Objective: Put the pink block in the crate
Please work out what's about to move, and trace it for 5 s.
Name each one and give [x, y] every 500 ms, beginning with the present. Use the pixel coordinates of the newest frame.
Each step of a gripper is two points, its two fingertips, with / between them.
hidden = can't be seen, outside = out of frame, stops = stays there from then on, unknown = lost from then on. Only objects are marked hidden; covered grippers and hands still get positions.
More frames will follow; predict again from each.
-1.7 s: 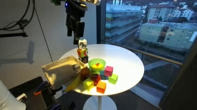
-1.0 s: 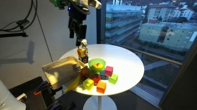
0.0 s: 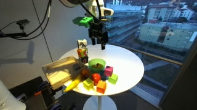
pink block: [109, 71] [109, 71] [109, 71] [109, 71] [109, 71] [109, 71] [109, 71] [109, 71] [109, 71] [108, 68] [102, 65]
gripper: [103, 49]/[94, 45] [109, 54]/[100, 52] [114, 58]/[104, 56] [116, 62]/[105, 60] [114, 64]/[103, 61] [115, 63]/[104, 61] [114, 65]/[104, 63] [115, 68]/[105, 65] [113, 71]/[107, 69] [113, 68]/[107, 66] [107, 64]/[101, 63]

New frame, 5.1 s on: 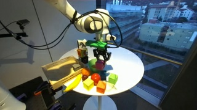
pink block: [100, 65] [90, 65] [87, 64] [87, 65] [86, 64] [82, 63] [76, 62] [72, 61] [70, 60] [71, 62] [74, 64]
gripper: [105, 64]/[99, 62] [95, 65]/[90, 63] [92, 65]/[87, 62] [92, 65]/[87, 63] [90, 64]/[86, 62] [86, 63]/[81, 61] [80, 61]/[76, 60] [75, 59]/[71, 58] [73, 60]/[69, 58] [74, 60]/[71, 59] [77, 60]/[71, 58]

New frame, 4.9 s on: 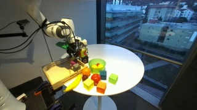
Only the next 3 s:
gripper: [76, 61]/[71, 58] [77, 60]/[71, 57] [80, 56]/[74, 54] [80, 53]/[73, 51] [77, 49]/[69, 47] [72, 45]/[64, 43] [72, 42]/[64, 40]

